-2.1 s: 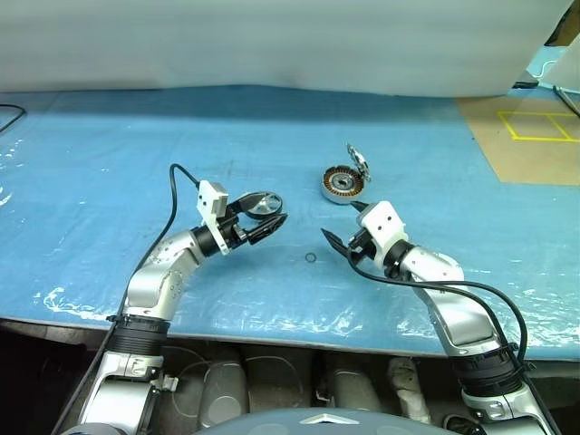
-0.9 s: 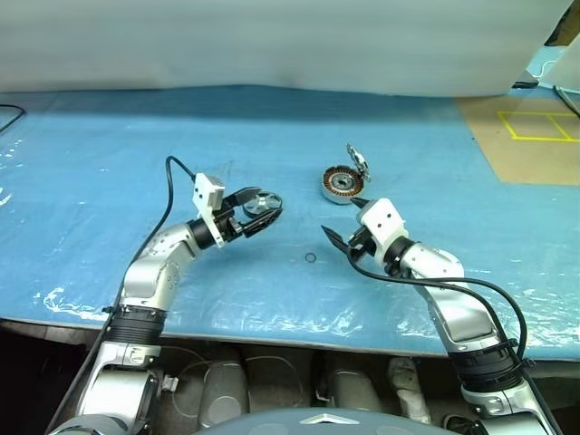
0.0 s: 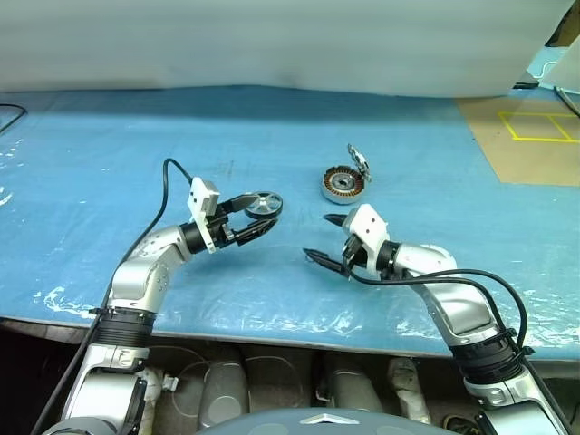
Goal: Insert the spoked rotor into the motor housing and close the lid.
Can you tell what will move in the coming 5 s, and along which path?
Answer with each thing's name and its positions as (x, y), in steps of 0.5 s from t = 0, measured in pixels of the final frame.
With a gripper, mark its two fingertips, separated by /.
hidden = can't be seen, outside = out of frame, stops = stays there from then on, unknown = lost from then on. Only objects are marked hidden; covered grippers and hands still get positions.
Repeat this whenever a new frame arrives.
small black ring washer: (311, 257) (311, 257) (311, 257) (310, 257) (325, 254) (352, 247) (371, 247) (375, 248) (373, 246) stops
right gripper: (323, 217)/(303, 249) (314, 235)/(300, 269) (314, 212)/(296, 244) (313, 236)/(297, 268) (326, 243)/(315, 264) (351, 240)/(344, 252) (373, 238)/(364, 249) (380, 236)/(365, 251) (356, 216)/(341, 233) (307, 166)/(294, 183) (324, 167)/(314, 183)

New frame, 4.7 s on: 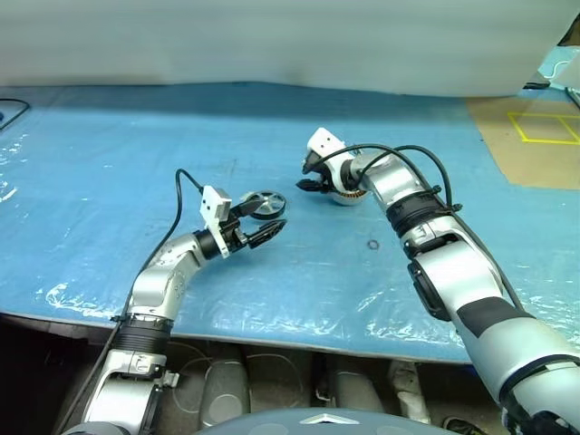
motor housing with lid: (350, 181) (350, 180) (348, 180) (351, 179) (357, 179) (359, 179) (353, 186) (337, 221) (323, 238) (315, 235) (316, 235)
left gripper: (266, 200)/(287, 220) (266, 201)/(288, 221) (268, 204)/(290, 223) (270, 206)/(293, 225) (272, 208)/(295, 227) (272, 208)/(296, 227) (273, 206)/(296, 225) (258, 193)/(282, 209) (250, 189)/(272, 205) (253, 192)/(275, 206) (255, 190)/(277, 205)
right gripper: (304, 166)/(295, 185) (337, 169)/(327, 181) (330, 177)/(323, 193) (330, 176)/(329, 195) (337, 169)/(344, 191) (337, 174)/(348, 197) (335, 186)/(343, 209) (338, 214)/(342, 247) (331, 223)/(337, 263) (315, 217)/(329, 258) (321, 215)/(335, 257)

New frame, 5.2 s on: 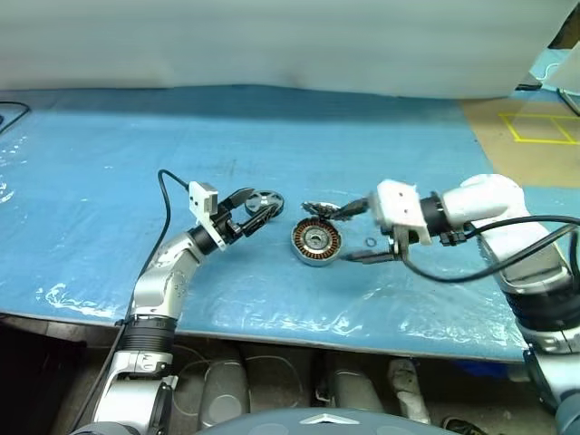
small black ring washer: (371, 242) (372, 243) (373, 244) (372, 243) (370, 242) (353, 225) (329, 242) (321, 241) stops
left gripper: (255, 188)/(276, 205) (273, 194)/(290, 217) (284, 235)/(294, 270) (286, 235)/(295, 272) (288, 236)/(297, 274) (286, 236)/(295, 275) (278, 233)/(288, 271) stops
right gripper: (330, 216)/(340, 257) (372, 224)/(348, 243) (375, 230)/(350, 246) (373, 233)/(355, 244) (371, 235)/(360, 242) (355, 221)/(348, 228) (330, 237)/(325, 248) (323, 237)/(319, 246) (321, 236)/(317, 243) stops

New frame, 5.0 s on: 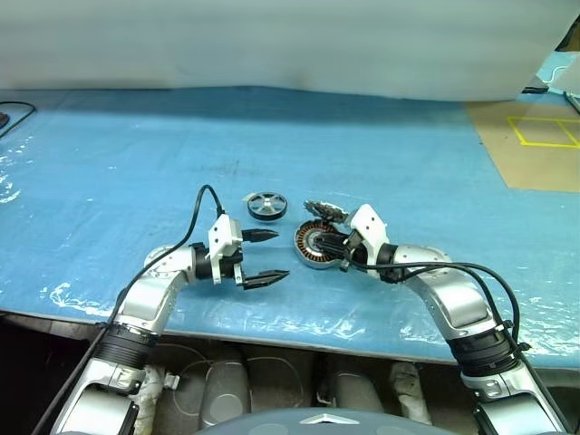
left gripper: (279, 234)/(290, 272) (279, 234)/(291, 272) (280, 235)/(291, 273) (279, 235)/(291, 273) (278, 236)/(290, 273) (278, 236)/(290, 273) (279, 236)/(291, 273) (264, 217)/(278, 250) (238, 188)/(256, 215) (254, 181)/(265, 210) (269, 175)/(275, 206)
right gripper: (319, 235)/(314, 241) (319, 235)/(314, 241) (319, 234)/(314, 241) (322, 222)/(309, 244) (320, 224)/(311, 238) (320, 233)/(315, 237) (320, 232)/(315, 236) (325, 237)/(320, 241) (339, 254)/(334, 257) (348, 261)/(344, 264) (358, 268)/(353, 271)

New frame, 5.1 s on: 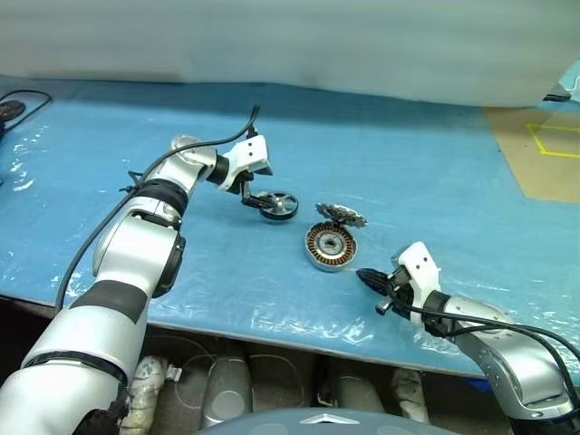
spoked metal rotor: (278, 206) (281, 206) (282, 207) (283, 209) (282, 210) (280, 213) (282, 216) (294, 227) (326, 227) stops
left gripper: (272, 174)/(276, 205) (277, 179)/(281, 210) (281, 184)/(284, 215) (279, 193)/(283, 217) (281, 202)/(282, 214) (278, 203)/(279, 215) (277, 209)/(278, 219) (287, 218)/(286, 231) (321, 218)/(319, 230) stops
right gripper: (360, 269)/(355, 272) (356, 272)/(353, 275) (354, 256)/(349, 261) (354, 257)/(350, 261) (353, 258)/(349, 262) (355, 256)/(352, 259) (356, 245)/(352, 249) (368, 237)/(364, 241) (369, 243)/(366, 246) (369, 246)/(365, 250) (367, 246)/(363, 250)

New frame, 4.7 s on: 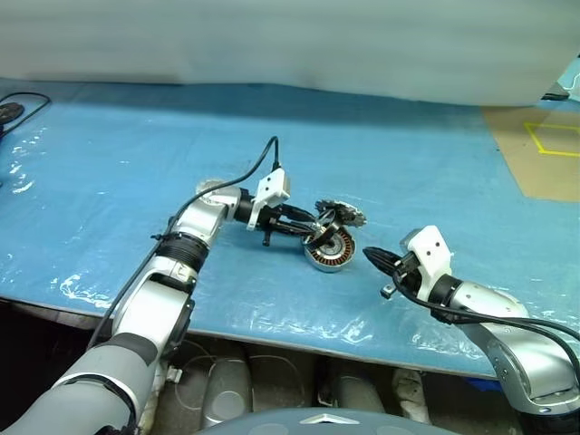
spoked metal rotor: (324, 229) (326, 229) (328, 232) (325, 228) (326, 239) (328, 254) (328, 260) (327, 259) (325, 258) stops
left gripper: (317, 219)/(314, 232) (319, 220)/(317, 233) (324, 214)/(319, 234) (323, 208)/(319, 229) (312, 204)/(311, 223) (300, 200)/(302, 218) (295, 213)/(298, 233) (295, 232)/(296, 255) (295, 236)/(296, 259) (294, 233)/(297, 255) (290, 237)/(292, 259)
right gripper: (366, 247)/(362, 251) (367, 246)/(363, 250) (366, 246)/(362, 249) (362, 248)/(358, 251) (362, 251)/(359, 254) (364, 253)/(361, 257) (364, 255)/(352, 281) (348, 274)/(350, 264) (343, 265)/(342, 257) (348, 245)/(327, 284) (341, 262)/(319, 304)

